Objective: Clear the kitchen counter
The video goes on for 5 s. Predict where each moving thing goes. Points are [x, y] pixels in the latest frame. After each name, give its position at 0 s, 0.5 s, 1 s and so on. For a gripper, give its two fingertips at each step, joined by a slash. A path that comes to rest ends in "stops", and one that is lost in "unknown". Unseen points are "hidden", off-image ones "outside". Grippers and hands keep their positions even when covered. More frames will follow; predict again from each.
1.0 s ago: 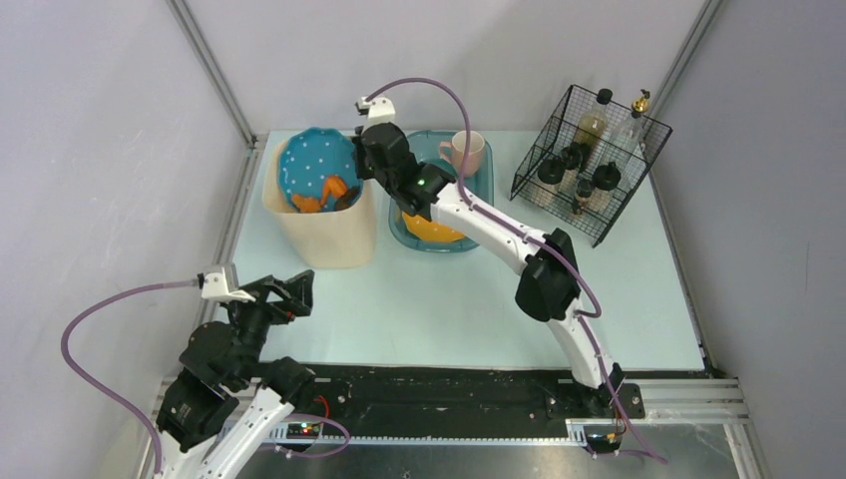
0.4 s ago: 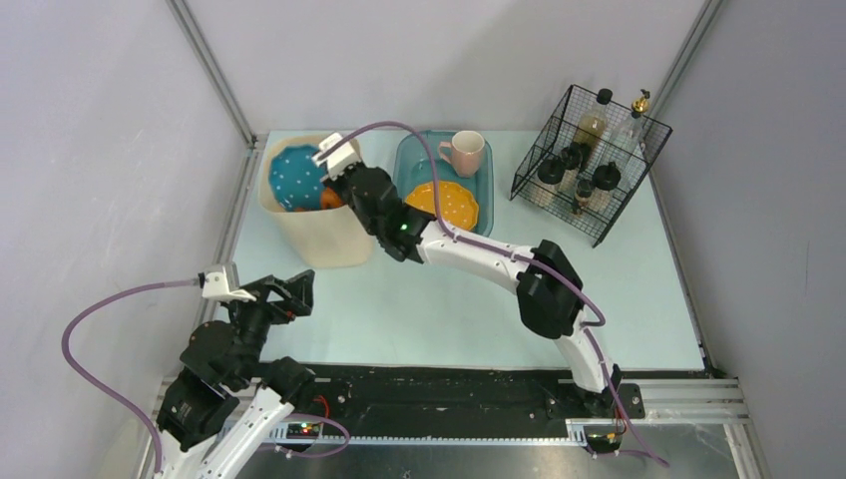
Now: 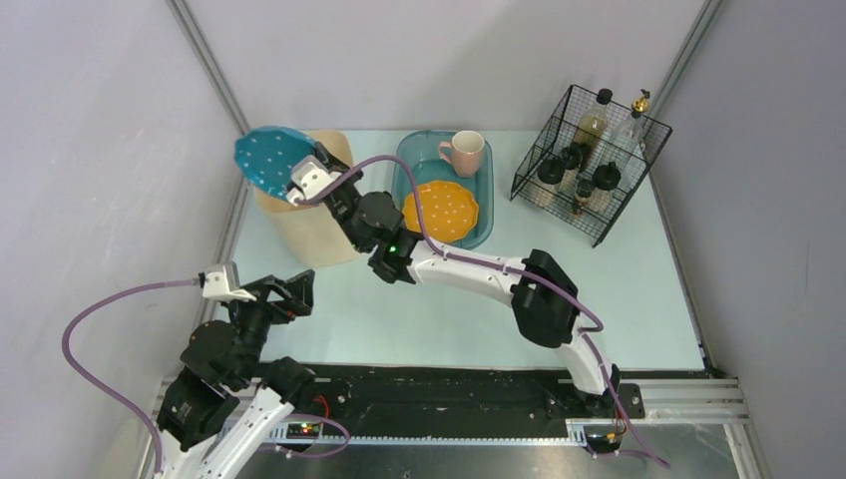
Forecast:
blue polka-dot plate: [275, 163] [280, 152] [318, 116] [408, 94] [471, 152] [452, 189] [445, 200] [442, 204] stops
robot's right gripper: [315, 143]/[315, 143] [313, 138]/[313, 138] [345, 107]/[345, 107] [474, 59]/[474, 59] [513, 135]/[513, 135] [491, 174]/[491, 174] [482, 187]/[482, 187] [477, 195]/[477, 195] [474, 200]/[477, 201] [466, 200]/[477, 203] [465, 203]/[478, 206]

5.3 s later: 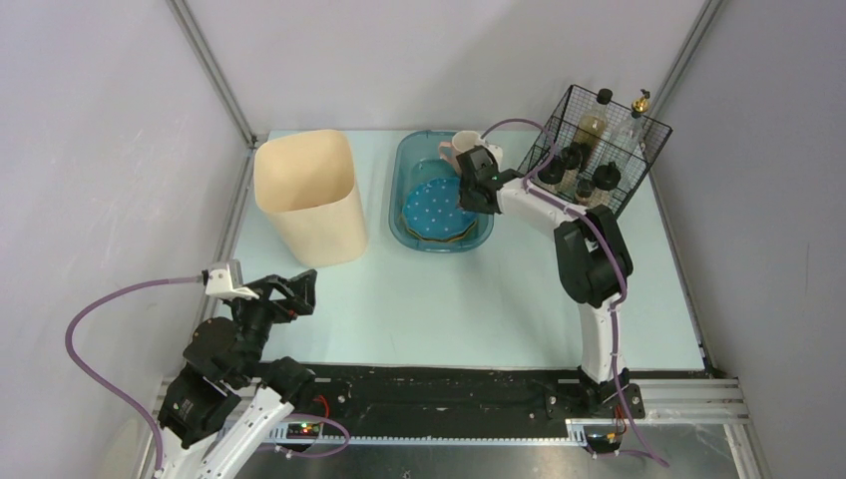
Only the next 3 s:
robot's right gripper: [464, 206]/[479, 208] [466, 208]/[483, 209] [458, 190]/[482, 188] [444, 234]/[485, 217] [492, 271]/[534, 254] [511, 274]/[554, 261] [506, 274]/[549, 260]

